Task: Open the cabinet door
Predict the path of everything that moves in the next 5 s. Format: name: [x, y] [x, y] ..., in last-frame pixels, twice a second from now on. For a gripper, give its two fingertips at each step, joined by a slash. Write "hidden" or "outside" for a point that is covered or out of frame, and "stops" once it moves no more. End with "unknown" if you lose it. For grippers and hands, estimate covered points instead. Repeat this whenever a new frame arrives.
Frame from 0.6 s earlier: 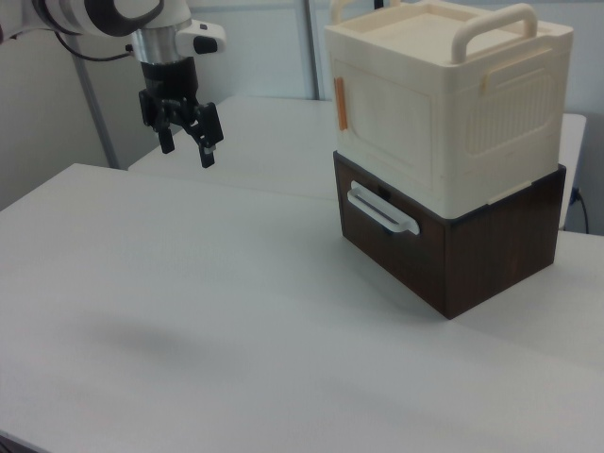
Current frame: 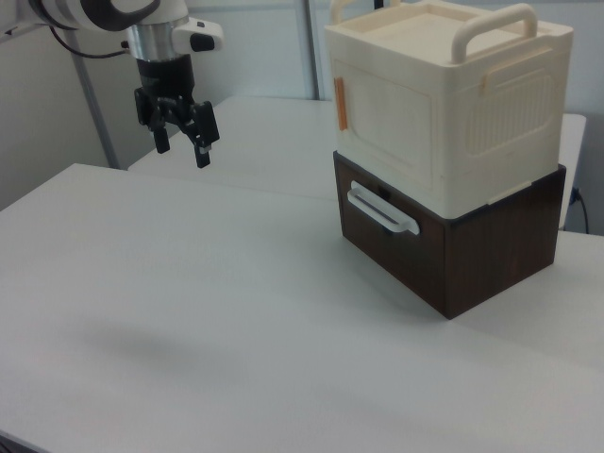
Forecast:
cream cabinet door with orange handle: [382, 121] [382, 121] [382, 121] [382, 121] [382, 121] [382, 121] [382, 121] [382, 121] [382, 121] [378, 123] [371, 127]
gripper: [204, 165]/[167, 153] [204, 166]/[167, 153] [222, 149]/[186, 136] [291, 109]/[259, 91] [331, 114]/[299, 100] [360, 108]/[329, 95] [362, 107]/[337, 98] [348, 105]/[338, 100] [343, 101]/[338, 99] [340, 102]/[336, 100] [324, 110]/[320, 107]

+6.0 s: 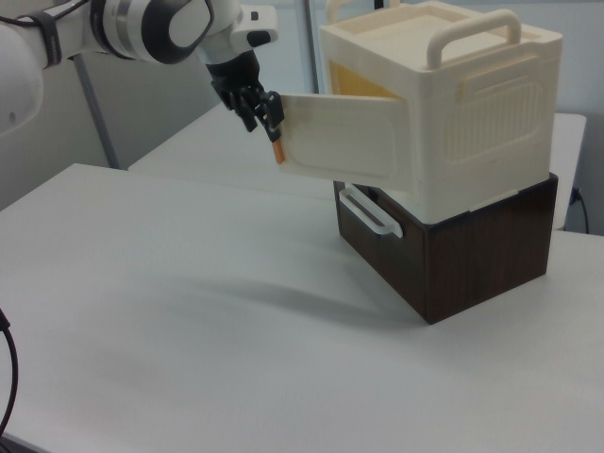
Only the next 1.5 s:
cream cabinet door with orange handle: [343, 140] [335, 144] [328, 149] [322, 153]
gripper: [275, 138]/[254, 130] [255, 157]/[217, 145] [226, 151]/[184, 139] [226, 156]/[184, 143]

